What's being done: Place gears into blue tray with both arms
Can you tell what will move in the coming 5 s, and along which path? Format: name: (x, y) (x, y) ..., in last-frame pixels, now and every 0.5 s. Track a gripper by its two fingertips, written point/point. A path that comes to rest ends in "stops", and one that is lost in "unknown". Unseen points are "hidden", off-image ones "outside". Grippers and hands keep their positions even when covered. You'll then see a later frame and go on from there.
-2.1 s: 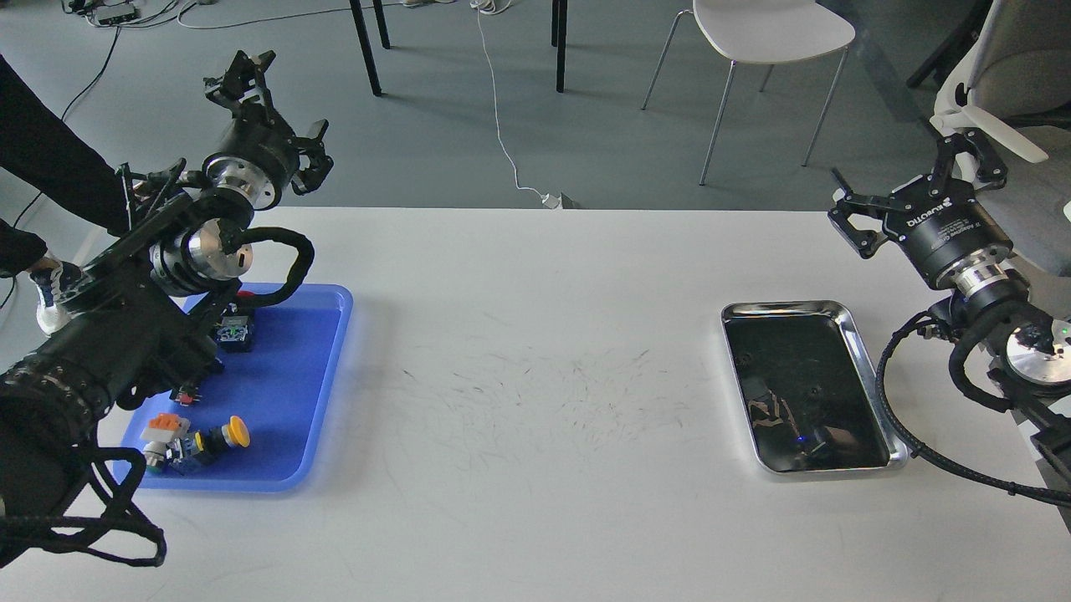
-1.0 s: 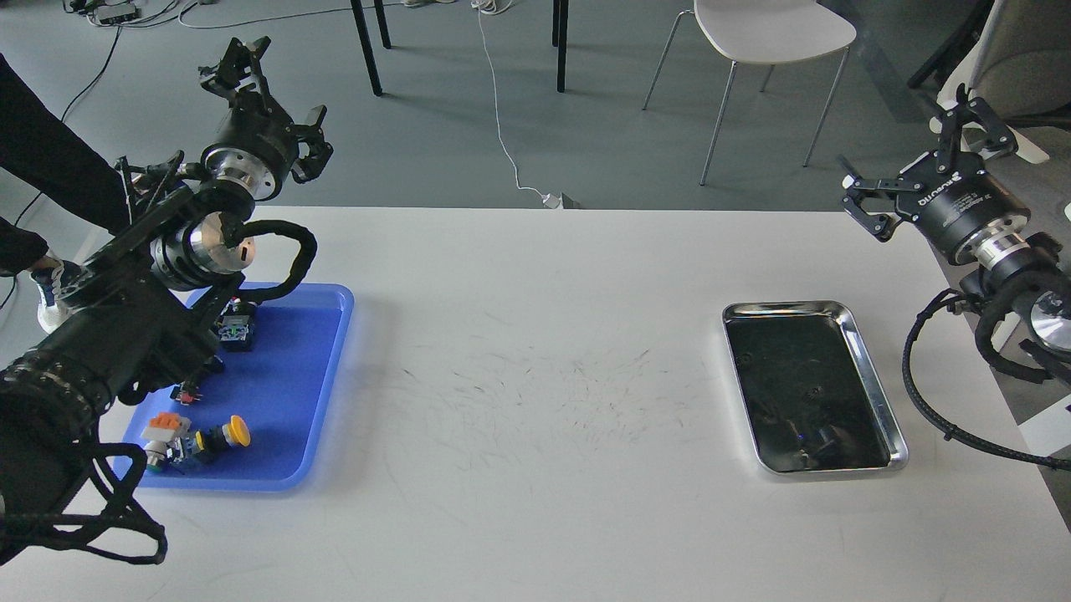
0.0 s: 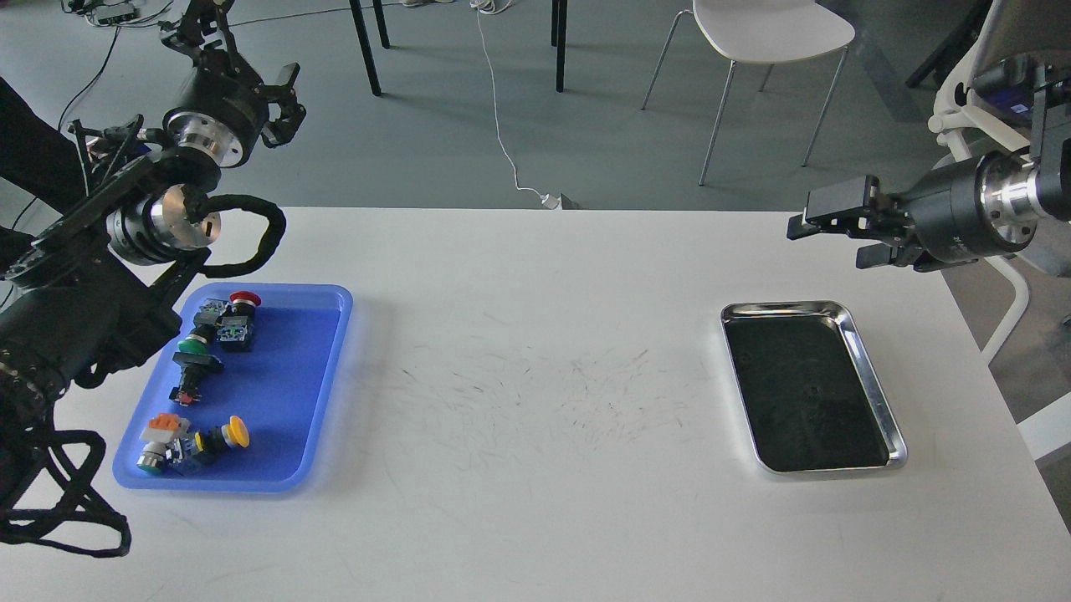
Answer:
robot's left gripper: outside/(285, 64) outside/(266, 60) (178, 1)/(243, 67) (171, 0)/(238, 66) outside/(223, 62) outside/(219, 60) outside/(220, 61) outside/(221, 63) outside/(221, 62) outside/(218, 63) outside/(213, 62)
robot's right gripper: (795, 235)/(860, 259) (788, 318)/(861, 307) (775, 351)/(839, 339) (754, 360)/(807, 345) (731, 367)/(778, 354) (744, 360)/(780, 349) (754, 370)/(774, 364) (766, 359)/(767, 358) (766, 338)/(807, 327) (759, 357)/(819, 342) (748, 372)/(805, 358)

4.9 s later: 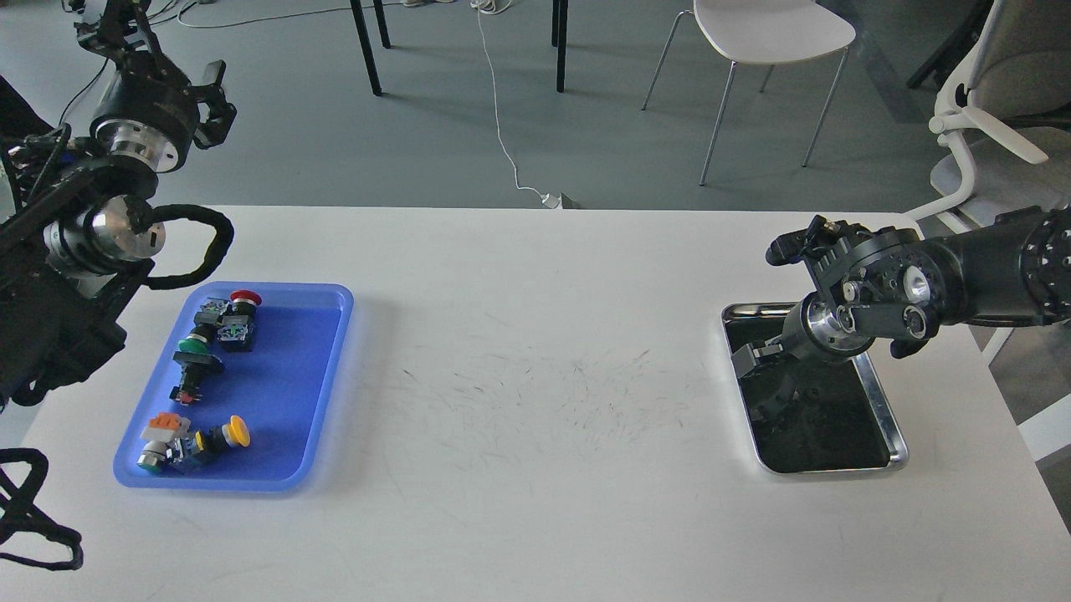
small black gear: (746, 363) (746, 363) (746, 363) (745, 363) (652, 289) (501, 295) (479, 337) (483, 381) (490, 413) (506, 420) (510, 420)
robot's left gripper: outside/(213, 62) outside/(213, 62) outside/(213, 62) outside/(213, 63) outside/(215, 64) outside/(222, 65) outside/(220, 64) outside/(218, 64) outside/(223, 64) (157, 0)/(224, 67) outside/(285, 58)
robot's right gripper: (748, 370)/(806, 355) (741, 372)/(790, 358) (750, 370)/(779, 362) (766, 365)/(767, 364) (680, 283)/(681, 283) (493, 286)/(495, 287) (484, 341)/(485, 342) (478, 378)/(488, 387) (491, 389)/(520, 420) (455, 274)/(493, 327) (692, 71)/(676, 149)

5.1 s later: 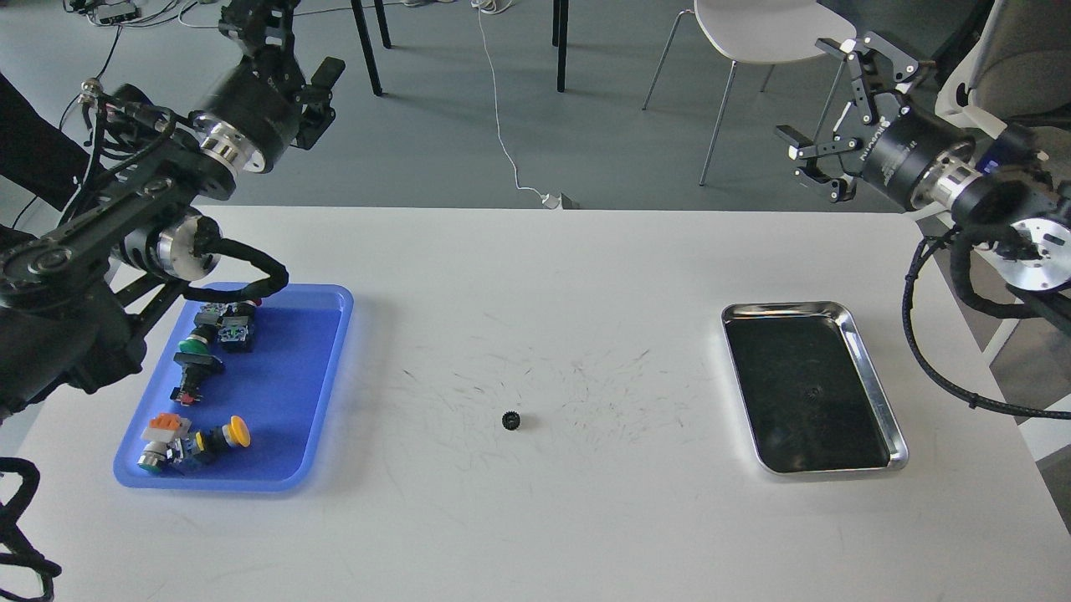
small black gear: (510, 420) (510, 420) (510, 420) (511, 420) (505, 413) (453, 369) (335, 363) (292, 379) (284, 388) stops
robot's left gripper: outside/(327, 59) (539, 248)/(500, 248) (552, 438)/(519, 385) (532, 429)/(508, 396) (517, 425)/(513, 420) (434, 321)/(429, 318) (337, 359)/(332, 355) (299, 377)/(287, 370) (301, 363)/(253, 344) (313, 57)/(289, 97) (354, 50)/(375, 119)
robot's right gripper: (803, 47)/(765, 126) (1013, 151)/(932, 206) (1004, 165)/(924, 219) (996, 172)/(918, 224) (993, 172)/(915, 224) (991, 172)/(912, 224) (970, 179)/(893, 230) (966, 182)/(890, 233) (958, 183)/(882, 234) (986, 143)/(904, 202) (927, 169)/(913, 246)

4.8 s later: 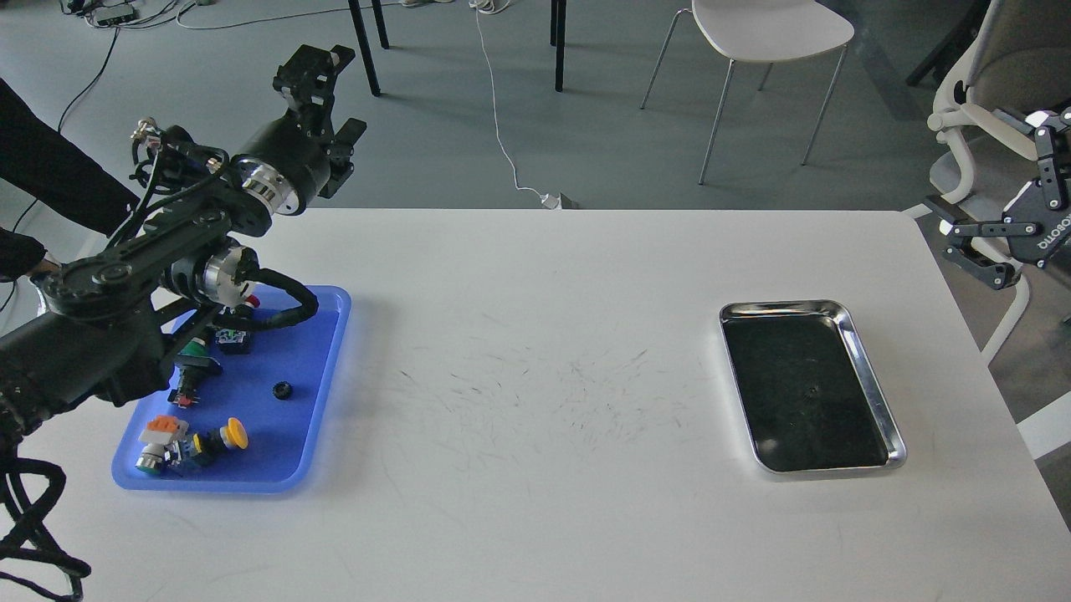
small black gear: (815, 393) (815, 393) (815, 393) (815, 393) (815, 393) (812, 392) (802, 362) (637, 338) (539, 365) (482, 386) (484, 399)
robot's left gripper: (341, 53)/(357, 120) (361, 50)/(383, 118) (363, 51)/(385, 119) (363, 51)/(385, 119) (363, 50)/(385, 118) (363, 46)/(385, 114) (358, 44)/(381, 113) (362, 42)/(384, 110) (359, 29)/(382, 99) (369, 28)/(391, 99) (361, 22)/(385, 93)
robot's right gripper: (992, 113)/(931, 195) (871, 350)/(922, 385) (850, 341)/(910, 361) (816, 366)/(880, 369) (791, 388)/(848, 387) (800, 392)/(829, 390) (806, 377)/(807, 377) (669, 306)/(670, 306) (498, 403)/(499, 402) (491, 383)/(492, 383) (463, 385)/(482, 394)

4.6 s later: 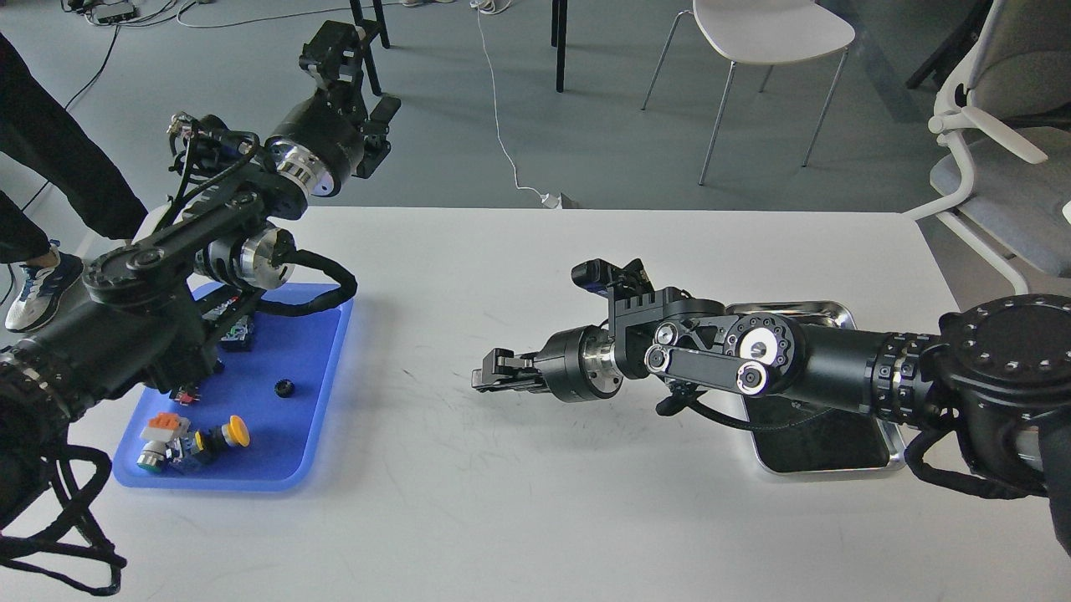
small black gear: (479, 385) (486, 404) (493, 423) (497, 433) (497, 433) (497, 433) (497, 433) (497, 433) (490, 424) (423, 394) (274, 350)
robot's left gripper: (368, 27)/(391, 98) (360, 21)/(384, 92) (355, 16)/(381, 87) (342, 17)/(367, 89) (350, 63)/(362, 132) (490, 345)/(449, 312) (533, 431)/(501, 380) (521, 445)/(498, 411) (506, 444)/(503, 439) (411, 353)/(407, 349) (276, 342)/(271, 339)
robot's right gripper: (484, 381)/(486, 381) (465, 389)/(488, 400) (464, 379)/(512, 401) (442, 224)/(483, 267) (935, 49)/(875, 122) (1044, 175)/(968, 229) (1017, 199)/(945, 251) (1004, 207)/(934, 259) (995, 205)/(926, 258) stops

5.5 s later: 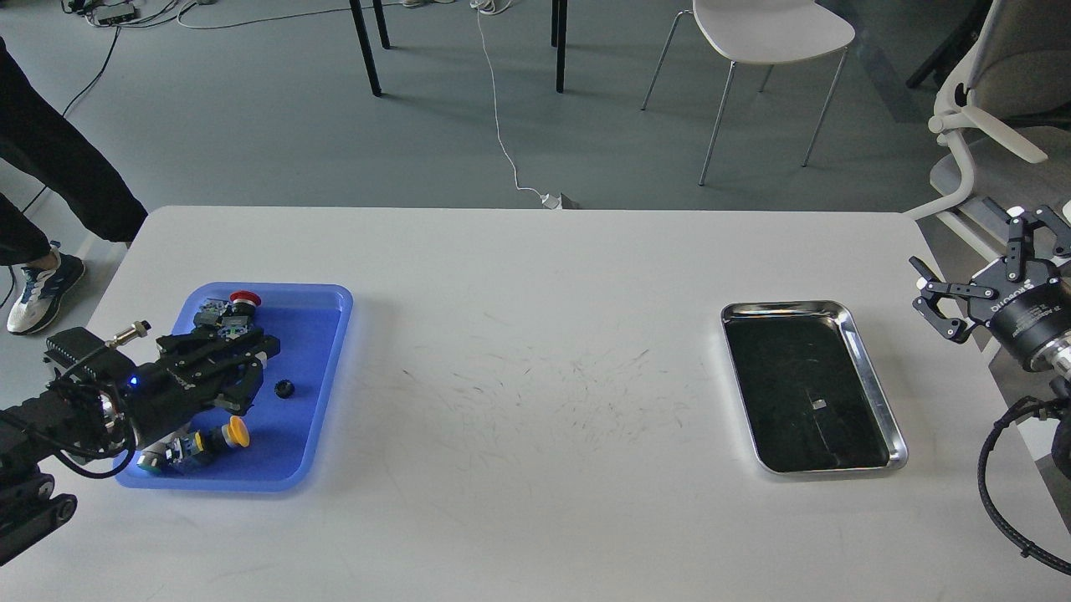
small black gear: (269, 346) (286, 358) (287, 366) (277, 365) (274, 378) (266, 370) stops
red push button switch: (238, 321) (238, 321) (238, 321) (238, 321) (238, 321) (238, 321) (238, 321) (240, 303) (281, 313) stops
robot's left gripper: (271, 342)/(266, 339) (290, 353)/(285, 350) (290, 362)/(285, 359) (281, 361)/(275, 358) (277, 380)/(271, 377) (275, 368)/(260, 361) (282, 367)/(237, 346) (264, 215)/(210, 205) (184, 129)/(143, 155) (180, 55)/(204, 119) (261, 43)/(307, 109)
robot's right gripper: (987, 202)/(919, 255) (986, 201)/(918, 254) (986, 201)/(918, 255) (985, 202)/(916, 256) (985, 201)/(917, 255) (984, 201)/(916, 255) (985, 201)/(917, 255) (991, 179)/(919, 236) (999, 165)/(926, 224) (1026, 56)/(967, 141) (954, 219)/(999, 266)

